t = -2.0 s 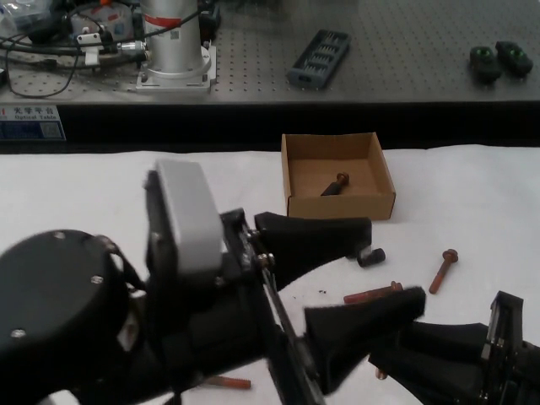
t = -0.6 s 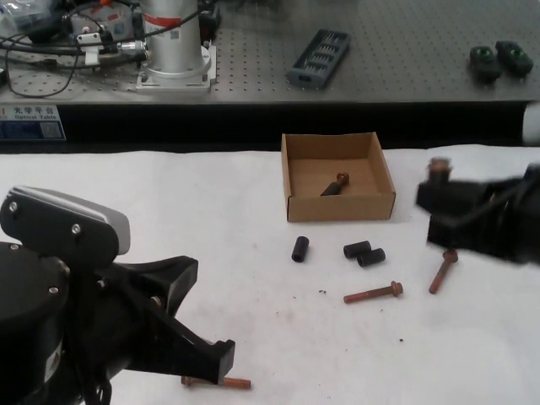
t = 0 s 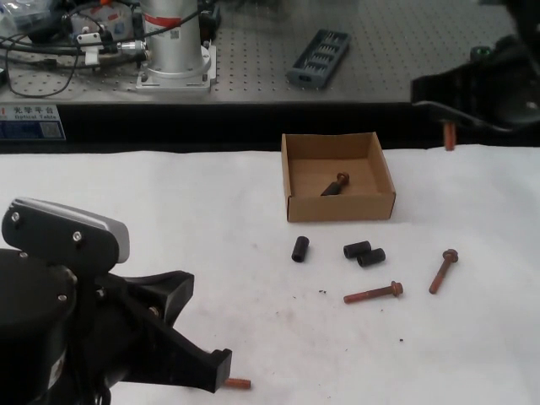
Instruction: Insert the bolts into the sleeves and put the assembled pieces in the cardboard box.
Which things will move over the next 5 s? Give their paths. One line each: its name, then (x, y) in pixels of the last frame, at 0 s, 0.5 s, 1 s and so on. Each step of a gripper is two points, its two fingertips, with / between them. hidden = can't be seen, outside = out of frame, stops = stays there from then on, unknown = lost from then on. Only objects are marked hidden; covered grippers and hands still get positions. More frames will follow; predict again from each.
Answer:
rusty flange bolt: (333, 189) (333, 189) (333, 189) (333, 189) (327, 189) (313, 190) (303, 192) (303, 192) (303, 192) hidden hidden
black cylindrical sleeve: (332, 191) (332, 191) (332, 191) (332, 191) (327, 190) (313, 192) (302, 193) (302, 193) (302, 193) hidden hidden
rusty flange bolt: (449, 117) (404, 127) (386, 153) (372, 162) (368, 175) (369, 184) stops
black cylindrical sleeve: (448, 110) (403, 119) (384, 145) (371, 154) (368, 172) (370, 182) stops
robot's left gripper: (181, 287)/(182, 287) (180, 291)/(181, 291) (179, 295)/(180, 295) (179, 300)/(180, 300) (179, 300)/(180, 300) (179, 300)/(180, 300) (179, 300)/(180, 301) (217, 302)/(226, 309) (279, 249)/(309, 271) (307, 239)/(330, 259) (265, 218)/(288, 229)
robot's right gripper: (433, 108)/(443, 109) (397, 110)/(407, 110) (385, 144)/(393, 144) (368, 146)/(376, 147) (360, 160)/(373, 161) (344, 155)/(371, 158) (367, 112)/(399, 112) (465, 129)/(503, 126) outside (533, 365)/outside (526, 372)/(538, 357)

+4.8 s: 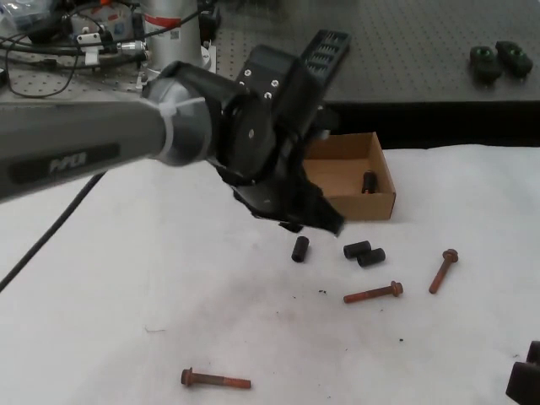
rusty flange bolt: (374, 294) (374, 294) (374, 294) (374, 294) (374, 294) (374, 294) (374, 294) (379, 302) (381, 294) (382, 251) (341, 158)
robot's left gripper: (285, 206)/(309, 221) (265, 244)/(288, 254) (281, 215)/(303, 224) (350, 246)/(368, 264) (357, 268)/(364, 293) (381, 266)/(388, 291) (379, 290)/(386, 314) (393, 303)/(396, 313) (389, 299)/(390, 305) (401, 257)/(404, 263) (346, 165)/(351, 170)
robot's right gripper: (526, 371)/(538, 358) (512, 383)/(522, 365) (489, 395)/(495, 375) (495, 381)/(501, 360) stops

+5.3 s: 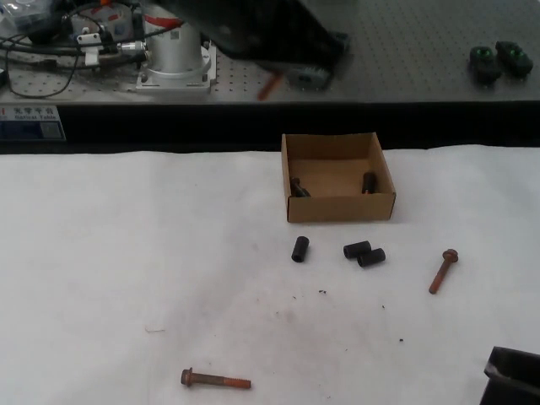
rusty flange bolt: (283, 69) (174, 27) (121, 149) (102, 264) (82, 254) (75, 247) (74, 246) (74, 246) (74, 246) (75, 248) (71, 244)
black cylindrical sleeve: (300, 249) (300, 249) (300, 249) (300, 249) (300, 249) (300, 249) (300, 249) (300, 249) (305, 250) (303, 259) (288, 221)
robot's left gripper: (298, 70)/(306, 73) outside (86, 110)/(95, 113) (100, 261)/(107, 264) (77, 239)/(85, 241) (70, 232)/(78, 234) stops
robot's right gripper: (498, 383)/(499, 362) (493, 385)/(498, 367) (495, 373)/(509, 363) (457, 292)/(479, 293) (377, 207)/(404, 215) (344, 210)/(373, 219) (284, 229)/(305, 236) (298, 232)/(319, 238) (300, 240)/(320, 245) (309, 246)/(317, 248) (251, 221)/(258, 224)

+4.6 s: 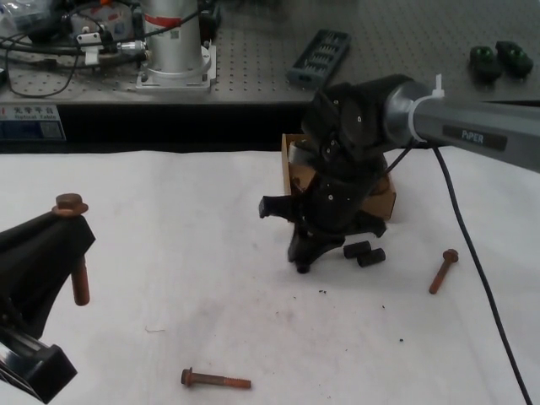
rusty flange bolt: (75, 248) (70, 243) (66, 237) (75, 230) (157, 255) (303, 327) (357, 303) (364, 283) (366, 277) (368, 282) (362, 286)
black cylindrical sleeve: (302, 261) (284, 212) (290, 187) (374, 277) (387, 382) (366, 355) stops
robot's left gripper: (71, 234)/(79, 237) (71, 236)/(80, 238) (62, 226)/(70, 228) (57, 215)/(66, 217) (126, 221)/(131, 227) (258, 290)/(260, 301) (354, 295)/(360, 306) (363, 271)/(371, 281) (362, 272)/(369, 280) (363, 269)/(371, 277) (356, 276)/(364, 284)
robot's right gripper: (303, 251)/(311, 252) (243, 200)/(249, 204) (263, 127)/(261, 130) (402, 301)/(390, 291) (387, 371)/(378, 358) (368, 342)/(359, 330) stops

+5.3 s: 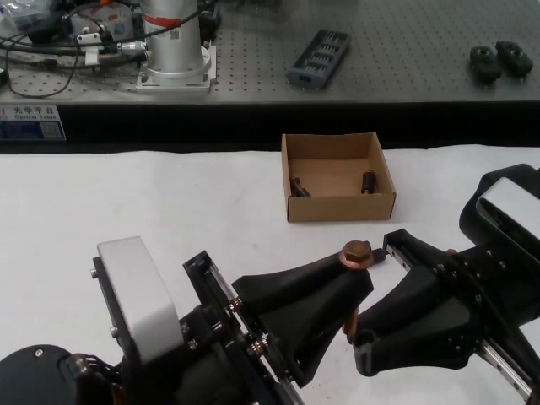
rusty flange bolt: (354, 288) (359, 293) (363, 302) (364, 308) (360, 325) (358, 332) (363, 343) (368, 354) (371, 363) (381, 358) (417, 181)
black cylindrical sleeve: (365, 353) (365, 353) (364, 355) (364, 355) (364, 353) (364, 353) (365, 351) (368, 355) (371, 364) (381, 354) (415, 170)
robot's left gripper: (350, 278)/(358, 286) (357, 284)/(364, 293) (359, 293)/(366, 300) (360, 299)/(367, 307) (355, 325)/(363, 333) (355, 325)/(363, 334) (355, 326)/(364, 336) (334, 302)/(378, 354) (291, 243)/(336, 302) (244, 286)/(277, 344) (253, 318)/(285, 372)
robot's right gripper: (367, 340)/(359, 328) (367, 339)/(359, 327) (367, 342)/(358, 330) (367, 341)/(358, 329) (366, 335)/(357, 323) (365, 336)/(357, 324) (365, 337)/(357, 325) (366, 334)/(358, 322) (374, 351)/(365, 340) (378, 332)/(369, 325) (387, 105)/(378, 106)

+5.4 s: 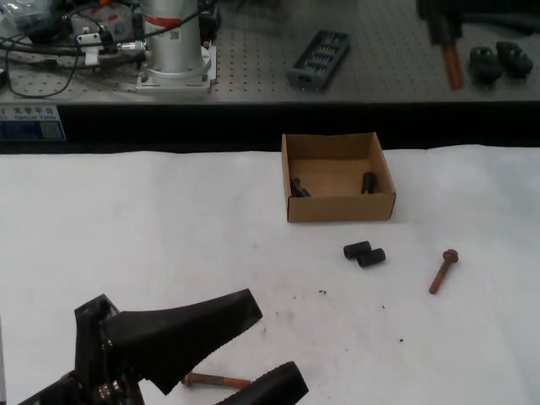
rusty flange bolt: (445, 39) (421, 75) (397, 111) (375, 147) (366, 171) (357, 180) (337, 187) (327, 190) (318, 190) (313, 191) (313, 191)
black cylindrical sleeve: (442, 23) (419, 63) (395, 104) (373, 140) (364, 165) (355, 175) (337, 185) (326, 188) (317, 189) (312, 190) (312, 190)
robot's left gripper: (253, 318)/(286, 373) (252, 317)/(286, 372) (239, 316)/(275, 360) (234, 318)/(271, 359) (234, 318)/(271, 359) (234, 320)/(271, 361) (234, 320)/(271, 361) (228, 317)/(266, 356) (224, 316)/(262, 354) (234, 342)/(272, 376) (237, 345)/(273, 382)
robot's right gripper: outside outside (399, 94)/(406, 95) (357, 135)/(364, 134) (361, 149)/(368, 147) (362, 169)/(369, 168) (353, 163)/(375, 159) (367, 99)/(394, 95) (457, 130)/(491, 123) (515, 198)/outside (517, 303)/outside

